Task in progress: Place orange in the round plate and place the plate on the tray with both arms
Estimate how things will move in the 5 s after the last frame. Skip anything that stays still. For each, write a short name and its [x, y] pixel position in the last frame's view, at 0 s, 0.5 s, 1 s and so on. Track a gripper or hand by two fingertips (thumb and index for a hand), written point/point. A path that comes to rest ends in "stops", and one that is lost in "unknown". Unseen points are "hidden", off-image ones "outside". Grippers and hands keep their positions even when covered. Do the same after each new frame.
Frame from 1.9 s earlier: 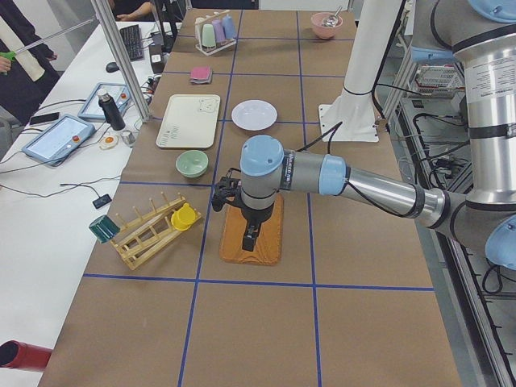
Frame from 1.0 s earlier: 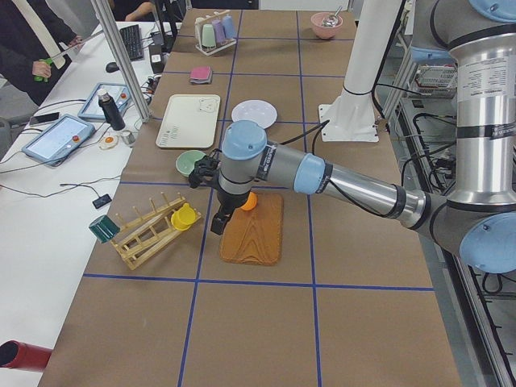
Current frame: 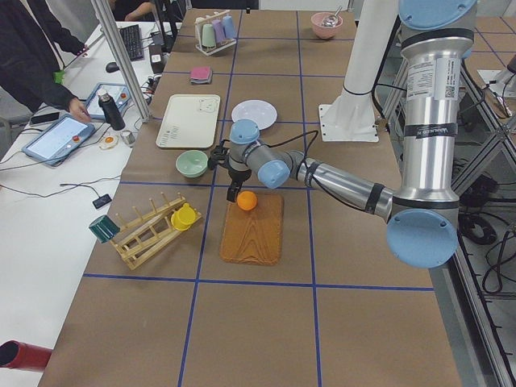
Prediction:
orange: [247, 201] [247, 200] [248, 197] [250, 194] [249, 163] [249, 126] [252, 115] [256, 111] stops
left gripper: [231, 202]/[234, 193] [240, 200]/[243, 192] [240, 200]/[245, 192] [241, 201]/[246, 192] [242, 170]/[246, 162] [244, 133]/[246, 126] [249, 120]/[250, 113] [254, 114]/[254, 107] [236, 127]/[238, 121] [221, 179]/[225, 174] [206, 231]/[212, 227]
right gripper: outside outside outside outside outside [244, 27]/[245, 24] [242, 30]/[244, 27] [240, 34]/[243, 31] [238, 39]/[245, 37] [248, 54]/[256, 55] [258, 69]/[268, 73]
person's left-side hand: [87, 112]/[89, 121] [101, 129]/[97, 140] [77, 77]/[77, 85] [53, 25]/[56, 29] [45, 11]/[49, 15] [41, 7]/[46, 11] [43, 7]/[48, 12] [48, 11]/[53, 17] [67, 43]/[72, 50] stops
person's right-side hand: [84, 52]/[86, 55] [84, 51]/[86, 55] [83, 50]/[83, 54] [82, 48]/[81, 53] [82, 48]/[81, 53] [82, 48]/[81, 53] [82, 48]/[81, 53] [82, 47]/[81, 53] [82, 45]/[81, 51] [81, 41]/[81, 47] [80, 37]/[82, 42]

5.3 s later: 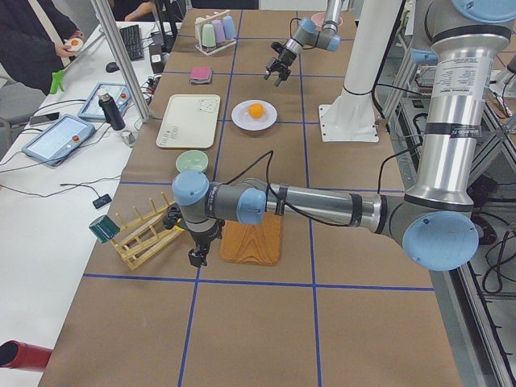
orange: [256, 110] [256, 110] [256, 110] [251, 109] [238, 105] [226, 102] [210, 99] [201, 104] [192, 109] [188, 111] [188, 113]
white round plate: [254, 115] [254, 115] [254, 115] [250, 113] [241, 107] [233, 101] [218, 98] [208, 105] [197, 112] [193, 115] [193, 115]
left gripper: [195, 267]/[203, 263] [201, 271]/[208, 266] [202, 273]/[209, 268] [202, 274]/[209, 269] [204, 277]/[211, 272] [205, 279]/[212, 275] [206, 280]/[213, 276] [207, 280]/[214, 275] [208, 279]/[215, 274] [208, 277]/[216, 272] [209, 274]/[215, 269]
right gripper: [265, 79]/[276, 85] [269, 93]/[279, 99] [267, 99]/[275, 104] [262, 99]/[268, 102] [254, 92]/[259, 95] [245, 85]/[250, 87] [232, 80]/[237, 83] [224, 83]/[231, 86] [217, 85]/[225, 88] [214, 64]/[222, 66] [216, 38]/[222, 37]
person's left-side hand: [70, 47]/[75, 53] [94, 67]/[100, 75] [108, 71]/[112, 80] [116, 71]/[119, 80] [119, 72]/[122, 80] [122, 73]/[125, 80] [121, 70]/[124, 78] [119, 67]/[122, 75] [117, 63]/[120, 72] [112, 60]/[115, 68] [76, 42]/[74, 51]

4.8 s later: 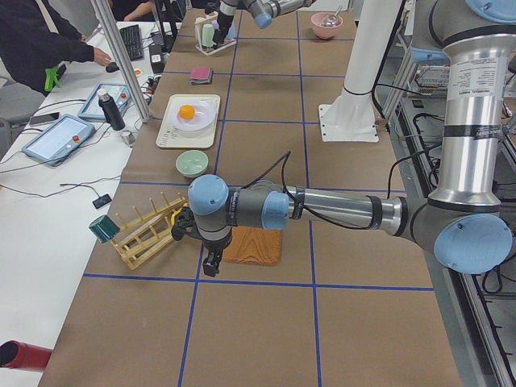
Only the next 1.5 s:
person's left-side hand: [109, 58]/[110, 65] [66, 36]/[65, 45] [48, 26]/[48, 35] [31, 17]/[33, 27]

